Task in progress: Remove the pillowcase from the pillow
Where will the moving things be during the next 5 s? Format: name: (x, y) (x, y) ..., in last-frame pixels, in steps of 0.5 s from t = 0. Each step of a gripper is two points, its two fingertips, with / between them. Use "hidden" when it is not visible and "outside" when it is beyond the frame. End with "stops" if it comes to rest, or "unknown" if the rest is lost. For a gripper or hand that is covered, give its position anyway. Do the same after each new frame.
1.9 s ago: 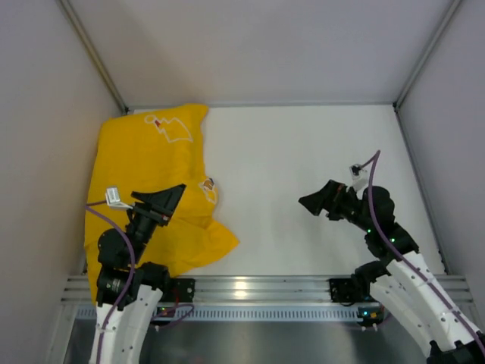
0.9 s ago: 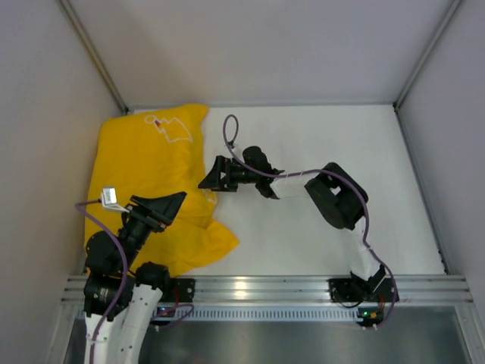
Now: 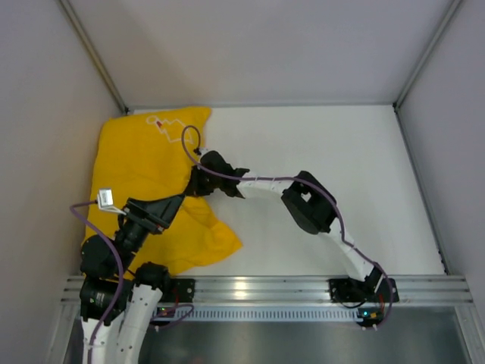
yellow pillowcase: (151, 193) (244, 190) (252, 202) (236, 192) (233, 190) (233, 190) (241, 187) (259, 186) (271, 187) stops
robot's left gripper: (174, 199)/(182, 193) (177, 201)/(185, 193) (182, 204)/(190, 195) (193, 216)/(201, 203) (194, 220)/(201, 207) (189, 217)/(195, 205) (195, 218)/(199, 210) (217, 190)/(228, 183) (193, 210)/(210, 194) (173, 218)/(192, 199) (160, 226)/(178, 206)
robot's right gripper: (186, 195)/(187, 195) (281, 178)/(282, 179) (269, 223)/(276, 224) (253, 201)/(277, 199) (271, 198)/(294, 196) (257, 178)/(277, 176) (290, 180)/(300, 183) (310, 198)/(323, 204) (278, 184)/(304, 184) (227, 187)/(250, 185) (212, 189)/(233, 187)

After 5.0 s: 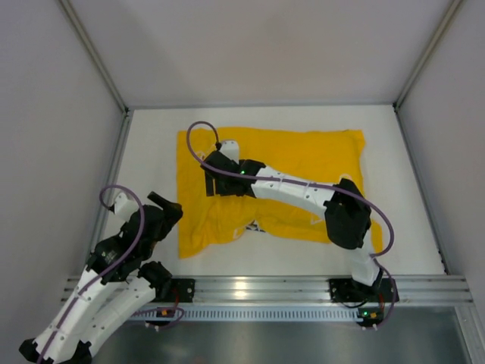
yellow pillowcase: (271, 187) (271, 187) (271, 187) (273, 189) (273, 191) (273, 193) (276, 193) (276, 193) (276, 193) (279, 196) (288, 200)
robot's left gripper: (160, 226)/(178, 206) (159, 226)/(177, 206) (163, 227)/(183, 208) (187, 211)/(211, 200) (217, 207)/(242, 202) (231, 205)/(252, 200) (231, 215)/(254, 210) (225, 220)/(249, 215) (234, 217)/(234, 217) (221, 215)/(221, 214) (207, 221)/(207, 221)
robot's right gripper: (212, 190)/(233, 187) (224, 191)/(241, 189) (242, 193)/(246, 192) (267, 199)/(267, 199) (266, 201)/(266, 201) (269, 202)/(269, 202) (272, 201)/(272, 201) (270, 202)/(270, 202) (269, 203)/(269, 203) (271, 203)/(271, 203) (286, 204)/(286, 204)

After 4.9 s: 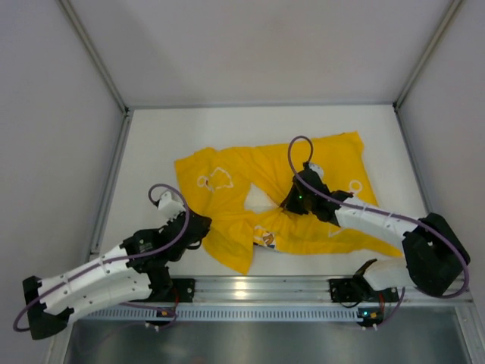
yellow pillowcase: (288, 199) (290, 203) (290, 204) (290, 204) (291, 203) (283, 204) (275, 207) (275, 208) (275, 208) (274, 209) (273, 212)
white pillow with green band: (283, 198) (286, 200) (286, 201) (286, 201) (285, 200) (278, 202) (272, 206) (271, 206) stops
robot's left gripper: (207, 219)/(207, 219) (194, 221)/(216, 211) (229, 194)/(255, 191) (230, 204)/(255, 205) (235, 206)/(235, 206) (204, 220)/(204, 220) (203, 233)/(203, 233) (208, 235)/(208, 235) stops
robot's right gripper: (284, 204)/(284, 204) (286, 207)/(286, 207) (284, 207)/(284, 207) (284, 208)/(284, 208) (286, 208)/(286, 208) (295, 204)/(295, 204) (275, 203)/(290, 202) (226, 222)/(248, 211) (206, 231)/(230, 219) (218, 231)/(244, 219) (215, 242)/(239, 228)

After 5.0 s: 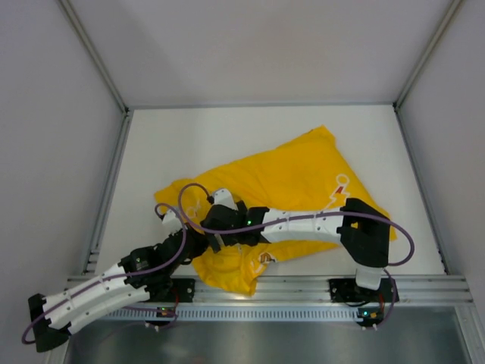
yellow pillowcase: (273, 212) (271, 212) (267, 205) (286, 190) (294, 188) (312, 211) (329, 224) (335, 229) (333, 229) (330, 228) (331, 225)
white pillow with green band: (270, 210) (268, 209) (267, 202) (287, 188) (296, 187) (313, 210) (323, 225) (327, 230) (325, 229) (322, 226) (323, 221)
robot's left gripper: (209, 238)/(209, 238) (211, 238)/(211, 238) (222, 232)/(222, 232) (223, 231)/(223, 231) (221, 232)/(222, 232) (227, 228)/(228, 228) (209, 223)/(231, 218) (228, 212)/(252, 215) (243, 215)/(243, 215) (227, 204)/(227, 204) (234, 203)/(234, 203)
robot's right gripper: (214, 243)/(238, 230) (224, 232)/(225, 231) (213, 216)/(214, 216) (241, 184)/(242, 185) (255, 191)/(255, 191) (285, 221)/(285, 221) (283, 236)/(284, 236) (284, 242)/(284, 242) (285, 247)/(286, 247) (294, 244)/(294, 244) (296, 237)/(297, 237)

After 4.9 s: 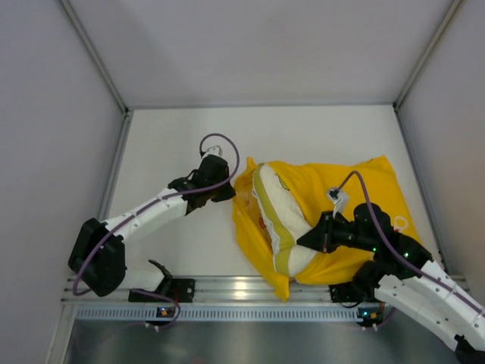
yellow pillowcase: (332, 224) (327, 226) (325, 225) (322, 221) (318, 217) (317, 217) (316, 217) (317, 215) (318, 214) (316, 213) (308, 213)
white pillow with green band: (324, 221) (319, 221) (318, 221) (316, 216) (314, 212) (312, 212) (311, 213) (312, 211) (312, 208) (309, 207) (300, 208)
robot's left gripper: (232, 192)/(232, 192) (222, 207)/(241, 206) (224, 209)/(244, 204) (235, 227)/(256, 225) (235, 228)/(257, 226) (242, 227)/(263, 226) (249, 227)/(250, 227) (249, 222)/(250, 222) (251, 213)/(252, 213) (247, 211)/(248, 211) (239, 213)/(240, 213)
robot's right gripper: (298, 241)/(298, 241) (282, 225)/(283, 225) (278, 225)/(278, 225) (270, 212)/(271, 212) (266, 207)/(266, 207) (264, 207)/(264, 207) (257, 205)/(276, 207) (274, 231)/(289, 228) (287, 237)/(299, 236) (294, 235)/(305, 235) (298, 231)/(299, 231)

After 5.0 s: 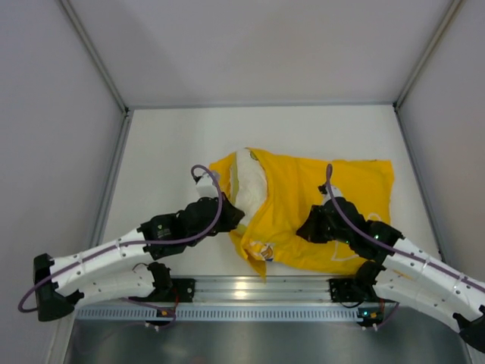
yellow pillowcase: (309, 213) (278, 217) (282, 217) (285, 217) (285, 217) (287, 216) (289, 215) (292, 214) (294, 211) (296, 209) (292, 214)
white pillow with green band: (302, 208) (268, 212) (273, 213) (275, 213) (275, 213) (277, 211) (277, 209) (277, 207) (273, 200) (259, 192) (251, 201)
robot's left gripper: (240, 213)/(242, 213) (208, 217)/(209, 217) (216, 219)/(217, 219) (219, 220)/(220, 220) (219, 220)/(220, 220) (221, 216)/(223, 216) (222, 212)/(223, 212) (221, 211)/(223, 211) (220, 196)/(221, 196) (209, 191)/(210, 191) (200, 197)/(201, 197)
robot's right gripper: (298, 231)/(298, 231) (311, 230)/(312, 230) (259, 232)/(278, 229) (229, 207)/(250, 206) (234, 216)/(243, 215) (244, 221)/(244, 221) (234, 227)/(247, 224) (247, 236)/(248, 236) (268, 231)/(268, 231) (295, 217)/(296, 217) (291, 219)/(307, 220)

